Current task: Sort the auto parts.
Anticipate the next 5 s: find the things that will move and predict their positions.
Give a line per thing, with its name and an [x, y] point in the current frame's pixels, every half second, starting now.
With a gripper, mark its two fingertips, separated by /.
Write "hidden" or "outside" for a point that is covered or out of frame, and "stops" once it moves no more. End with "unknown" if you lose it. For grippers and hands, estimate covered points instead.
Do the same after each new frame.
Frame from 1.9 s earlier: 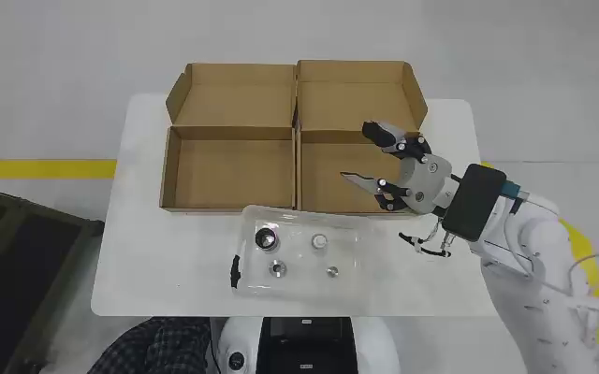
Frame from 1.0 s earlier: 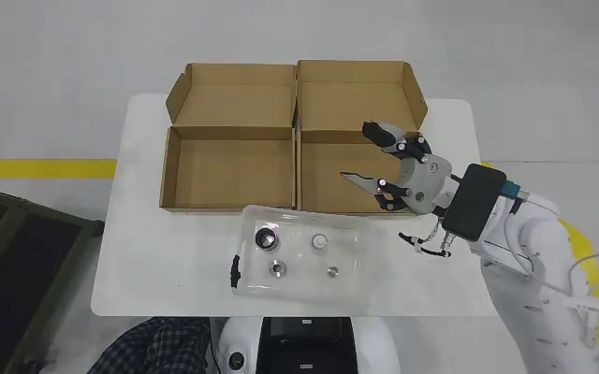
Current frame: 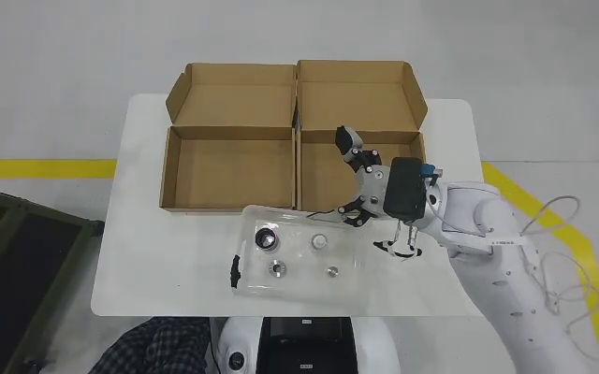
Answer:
white plastic bottle: [319, 242] [319, 242] [319, 242] [319, 242] [319, 242] [319, 242] [319, 242] [319, 242] [318, 242] [316, 241] [296, 229]
robot's right gripper: [310, 223]/[331, 136] [310, 223]/[331, 136] [310, 223]/[331, 136] [311, 241]/[327, 155] [310, 260]/[319, 183] [308, 273]/[314, 204] [311, 283]/[314, 218] [313, 281]/[317, 225] [313, 264]/[315, 232] [311, 254]/[312, 237] [292, 246]/[293, 226]

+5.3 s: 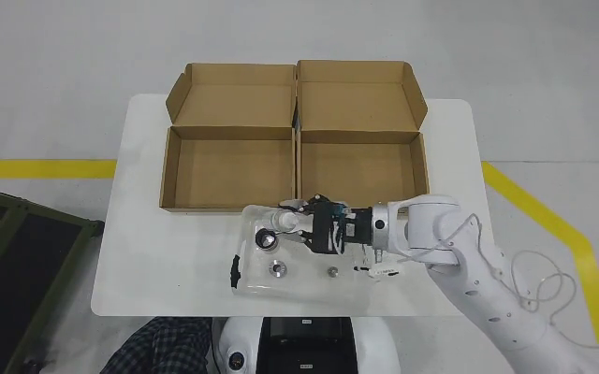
white plastic bottle: [282, 221] [285, 194] [315, 181] [335, 172] [334, 170] [332, 163] [333, 159] [323, 164] [323, 168] [324, 172] [325, 175]
robot's right gripper: [277, 234]/[279, 212] [280, 210]/[284, 185] [310, 198]/[317, 169] [329, 187]/[338, 159] [330, 191]/[339, 162] [323, 171]/[332, 151] [328, 165]/[337, 150] [314, 169]/[322, 156] [314, 171]/[323, 159] [316, 173]/[324, 162] [312, 186]/[344, 142]

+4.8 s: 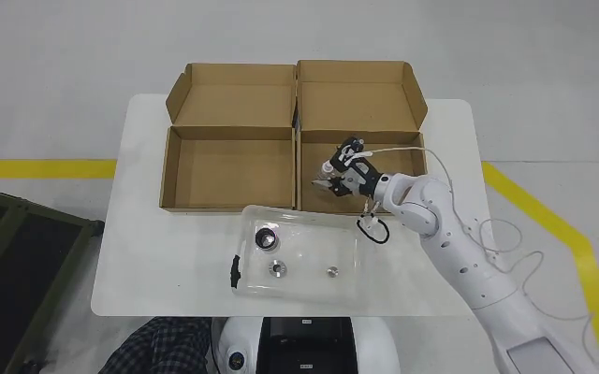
small metal fitting with yellowish cap: [332, 272] [332, 272] [332, 272] hidden hidden hidden hidden hidden hidden hidden [286, 200]
robot's right gripper: [312, 186]/[336, 153] [317, 195]/[350, 140] [314, 250]/[343, 186] [320, 285]/[340, 219] [327, 290]/[340, 235] [330, 289]/[337, 250] [327, 289]/[333, 254] [328, 289]/[333, 260] [331, 275]/[332, 266] [322, 264]/[323, 256] [288, 217]/[291, 208]

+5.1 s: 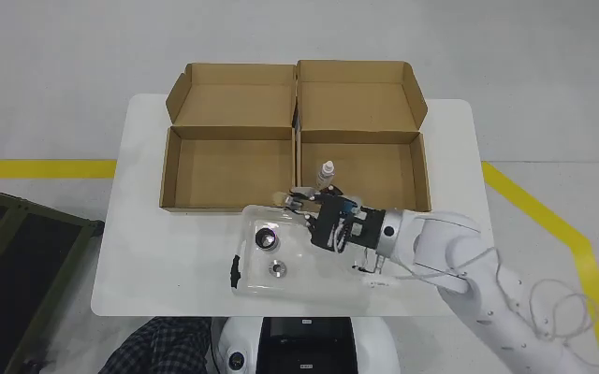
small metal fitting with yellowish cap: [286, 200] [291, 181] [307, 173] [316, 170] [328, 169] [358, 174] [354, 177] [352, 180] [350, 182] hidden hidden
robot's right gripper: [285, 208]/[288, 199] [293, 192]/[296, 180] [310, 183]/[313, 170] [311, 178]/[315, 167] [329, 173]/[333, 165] [355, 180]/[360, 173] [346, 181]/[350, 175] [345, 182]/[349, 177] [343, 184]/[347, 179] [340, 189]/[351, 176] [333, 199]/[369, 155]

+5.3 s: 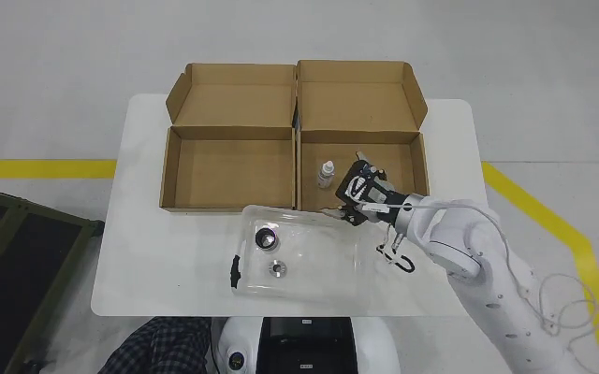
dark metal cylindrical sleeve: [267, 239] [267, 239] [267, 239] [267, 239] [267, 239] [267, 239] [267, 239] [266, 235] [264, 230] [264, 214] [276, 186]
robot's right gripper: [320, 215]/[354, 159] [284, 252]/[303, 184] [267, 281]/[273, 212] [264, 272]/[269, 215] [265, 264]/[270, 215] [264, 260]/[267, 221] [259, 253]/[262, 228] [261, 250]/[264, 224] [258, 248]/[261, 218] [255, 234]/[260, 198] [264, 208]/[275, 166]

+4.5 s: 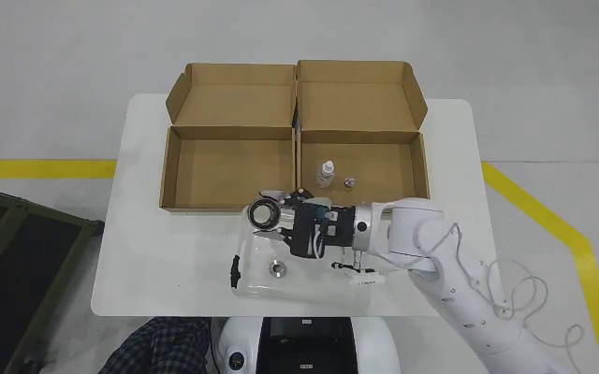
dark metal cylindrical sleeve: [264, 214] [276, 186] [299, 163] [303, 155] [276, 161] [256, 166] [256, 168] [262, 173] [264, 178] stops
robot's right gripper: [255, 234]/[260, 198] [264, 208]/[275, 166] [287, 180]/[306, 134] [289, 177]/[307, 131] [262, 181]/[274, 142] [244, 183]/[253, 151] [246, 183]/[255, 157] [255, 188]/[265, 165] [259, 194]/[269, 172] [261, 199]/[272, 174] [250, 187]/[263, 153]

